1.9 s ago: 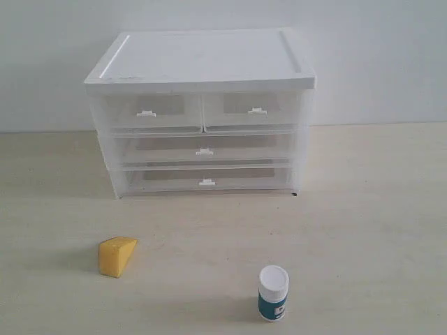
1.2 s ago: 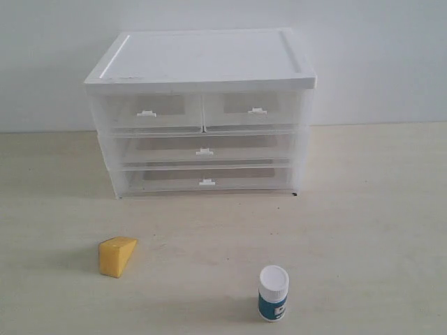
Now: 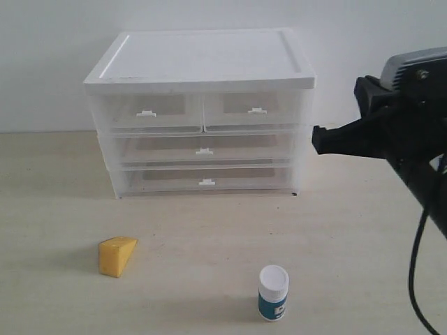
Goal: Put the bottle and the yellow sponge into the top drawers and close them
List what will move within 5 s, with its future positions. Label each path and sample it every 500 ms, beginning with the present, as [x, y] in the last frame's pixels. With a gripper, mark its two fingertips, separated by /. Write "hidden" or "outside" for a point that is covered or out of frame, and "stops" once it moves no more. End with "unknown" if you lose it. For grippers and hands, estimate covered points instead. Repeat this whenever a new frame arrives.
small clear plastic drawer: [251, 107] [251, 107] [251, 107] [251, 107] [251, 107] [251, 107] [251, 107] [251, 107] [251, 107] [251, 107] [255, 123]
robot's right gripper: [362, 83]/[362, 83] [302, 116]/[302, 116] [257, 132]/[285, 127] [244, 132]/[290, 127] [239, 120]/[285, 117] [235, 117]/[280, 116] [241, 118]/[280, 116] [243, 116]/[282, 114] [241, 110]/[280, 108] [249, 112]/[267, 111] [245, 141]/[264, 139]

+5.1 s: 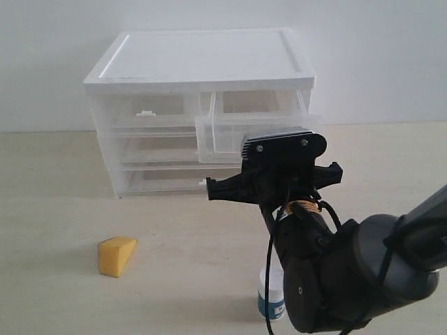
white bottle with teal label: [273, 293] [273, 293] [273, 293] [273, 293] [273, 293] [273, 293] [273, 293] [273, 293] [268, 291] [264, 257] [245, 162]
robot's right gripper: [245, 147]/[265, 144] [231, 160]/[276, 155] [220, 212]/[272, 200] [202, 262]/[204, 260] [255, 267]/[257, 265] [266, 296]/[291, 249] [258, 314]/[283, 270] [257, 314]/[278, 276] [265, 307]/[276, 285] [274, 270]/[276, 241] [250, 167]/[253, 139]

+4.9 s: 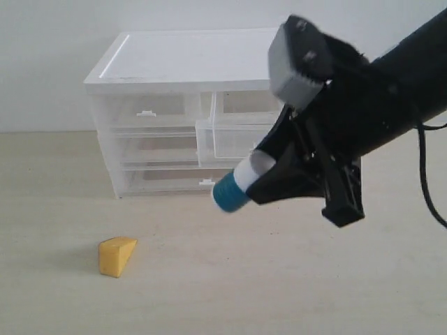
white bottle with teal label: [243, 181] [252, 84] [254, 78] [258, 92] [255, 111] [249, 126] [249, 126] [249, 123] [263, 121] [263, 126] [277, 126]
robot's right gripper: [252, 198]/[253, 168] [255, 98]/[263, 76] [255, 78]/[268, 79] [258, 79]/[274, 92] [255, 89]/[275, 107] [252, 69]/[276, 88] [257, 104]/[257, 104] [247, 102]/[247, 102] [252, 87]/[252, 87] [256, 94]/[256, 94] [308, 95]/[308, 95]

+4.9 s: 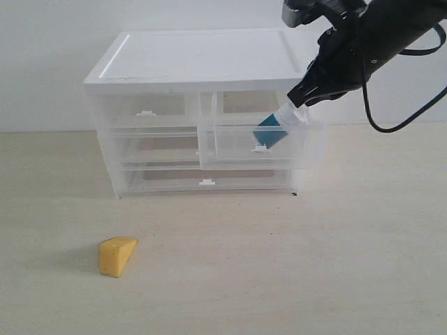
white bottle with teal label: [280, 126] [267, 126] [260, 126] [276, 139] [276, 139] [276, 134] [273, 114] hidden [271, 104] stops
small clear plastic drawer: [259, 131] [259, 131] [259, 131] [259, 131] [259, 131] [258, 127] [254, 115] [251, 108] stops
robot's right gripper: [306, 98]/[306, 98] [298, 101]/[298, 101] [282, 106]/[282, 106] [287, 98]/[287, 98] [254, 157]/[254, 157] [262, 137]/[262, 137] [262, 116]/[262, 116] [256, 103]/[256, 103] [264, 109]/[264, 109] [369, 160]/[369, 160] outside

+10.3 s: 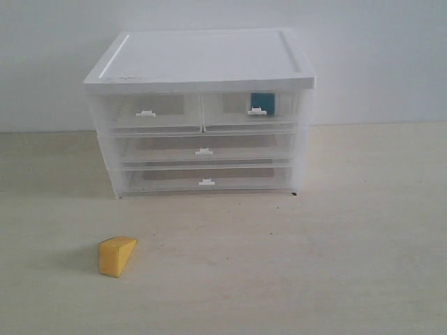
robot's left gripper: outside outside [43, 98]/[46, 98] [97, 121]/[100, 121] [108, 128]/[160, 136] [118, 123]/[176, 133] [102, 113]/[161, 117] [102, 107]/[158, 110] [110, 105]/[163, 108] [129, 105]/[149, 106] [124, 118]/[145, 120]

